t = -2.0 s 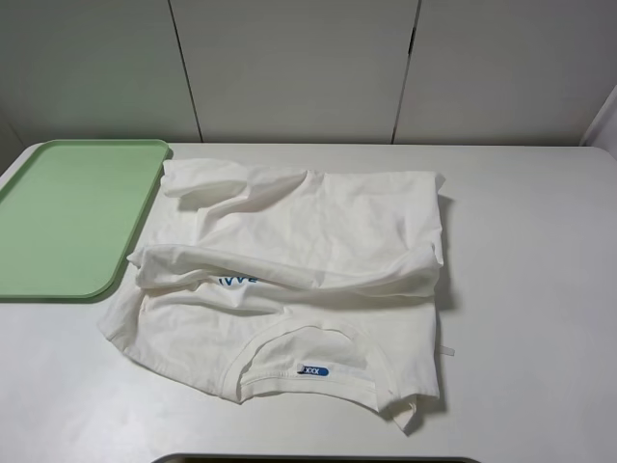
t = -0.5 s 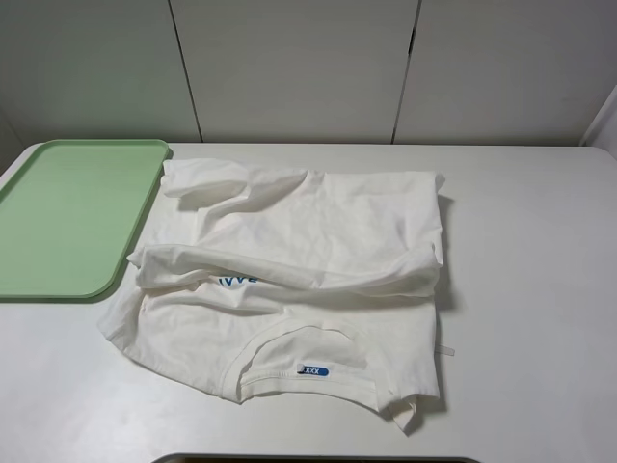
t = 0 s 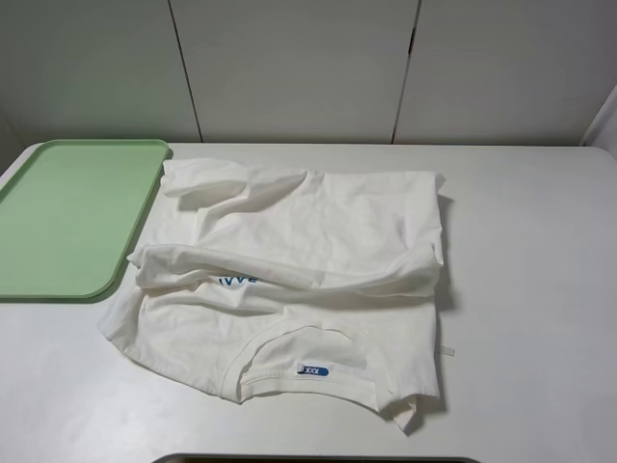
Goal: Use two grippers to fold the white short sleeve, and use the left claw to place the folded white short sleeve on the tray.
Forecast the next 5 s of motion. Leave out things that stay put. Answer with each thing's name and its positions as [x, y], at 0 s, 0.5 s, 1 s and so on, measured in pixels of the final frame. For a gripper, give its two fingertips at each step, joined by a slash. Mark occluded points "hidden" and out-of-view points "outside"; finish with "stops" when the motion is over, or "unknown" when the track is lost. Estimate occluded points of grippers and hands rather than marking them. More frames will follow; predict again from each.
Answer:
left gripper: outside outside outside [97, 261]/[60, 207] [131, 288]/[106, 221] [145, 276]/[124, 209] [152, 258]/[130, 194] [146, 256]/[129, 192] [159, 256]/[145, 198] [189, 264]/[176, 210] [197, 279]/[185, 221]
right gripper: outside outside [560, 294]/[595, 227] [477, 309]/[516, 234] [437, 316]/[462, 241] [406, 290]/[424, 217] [397, 302]/[407, 234] [398, 293]/[403, 250] [402, 278]/[404, 264] [404, 280]/[406, 266] [408, 286]/[410, 271]

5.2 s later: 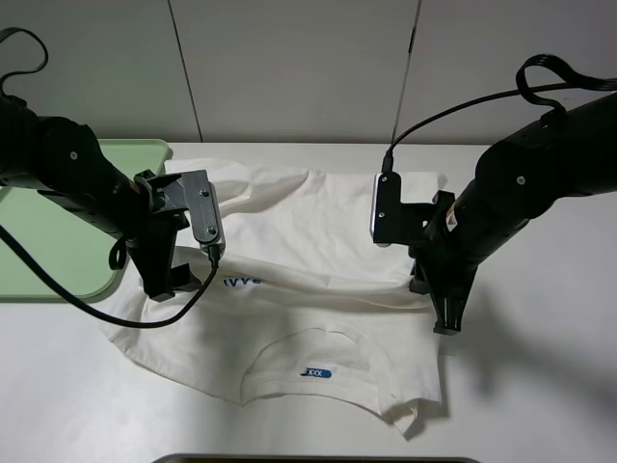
white short-sleeve shirt: [291, 283] [291, 283] [291, 283] [292, 281] [296, 254] [307, 156] [328, 127] [334, 140] [324, 179] [326, 200] [335, 222]
left gripper: [200, 285]/[188, 225] [192, 280]/[181, 228] [187, 275]/[177, 238] [186, 251]/[181, 243] [180, 204]/[176, 196] [153, 108]/[149, 101] outside outside [156, 46]/[152, 40] [184, 113]/[180, 106] [194, 152]/[192, 146]
right gripper: [410, 287]/[412, 273] [411, 288]/[412, 274] [410, 288]/[411, 273] [411, 278]/[413, 265] [431, 218]/[433, 207] [470, 66]/[473, 56] outside outside [478, 25]/[479, 20] [438, 66]/[439, 57] [462, 116]/[462, 106]

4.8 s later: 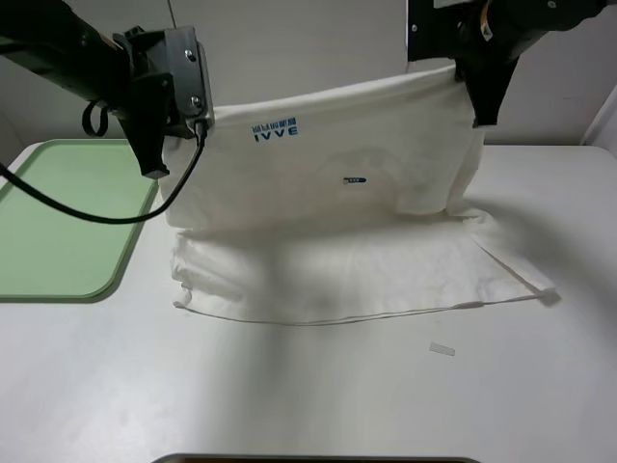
white short-sleeve shirt: [332, 207] [340, 243] [344, 254] [349, 264] [352, 268] stops
left gripper: [193, 131]/[190, 125] [197, 184]/[195, 177] [197, 224]/[195, 217] [185, 272]/[194, 243] [202, 274]/[207, 227] [231, 208]/[214, 167] [197, 114]/[170, 94] [178, 62]/[145, 53] outside outside outside
right gripper: [456, 77]/[457, 68] [470, 173]/[470, 161] [480, 219]/[479, 207] [491, 271]/[486, 232] [498, 275]/[495, 210] [497, 222]/[502, 160] [487, 172]/[502, 140] [480, 143]/[500, 127] [476, 139]/[499, 128] [469, 131]/[498, 132] [463, 123]/[496, 135]

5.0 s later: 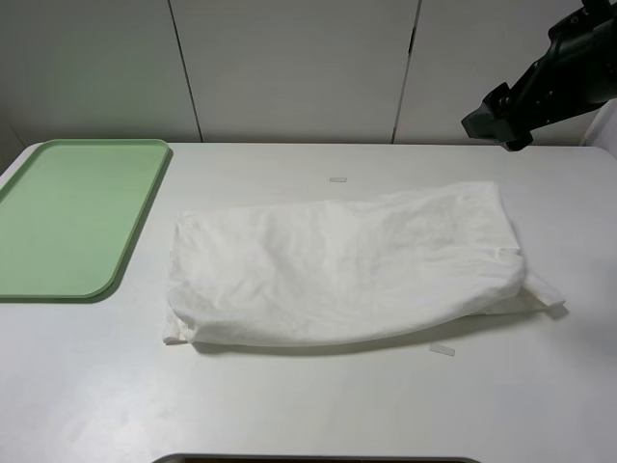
right gripper: [463, 123]/[496, 135] [458, 119]/[494, 132] [455, 117]/[492, 130] [452, 118]/[490, 128] [450, 120]/[487, 131] [439, 132]/[479, 137] [444, 157]/[495, 159] [453, 186]/[512, 186] [461, 215]/[513, 213] [459, 213]/[507, 211] [464, 229]/[505, 225]

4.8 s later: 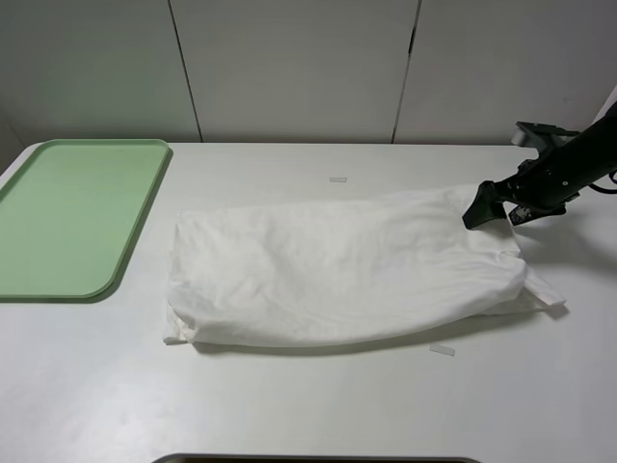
white short-sleeve shirt: [353, 268] [353, 269] [353, 269] [368, 267] [384, 265] [362, 271] [339, 276] [334, 273] stops
right gripper: [467, 226]/[512, 223] [459, 235]/[490, 229] [451, 244]/[468, 234] [468, 231]/[481, 222] [484, 217]/[494, 209] [422, 220]/[450, 206] [360, 224]/[407, 203] [299, 212]/[351, 197] [347, 210]/[397, 191] [374, 235]/[422, 215] [316, 265]/[369, 251]

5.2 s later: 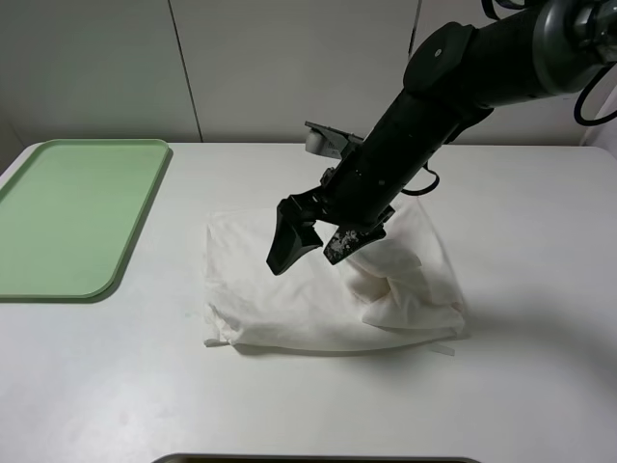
right gripper: [274, 272]/[330, 261] [318, 274]/[371, 256] [362, 276]/[413, 251] [327, 275]/[380, 252] [322, 249]/[376, 230] [463, 111]/[503, 103] outside outside outside outside outside

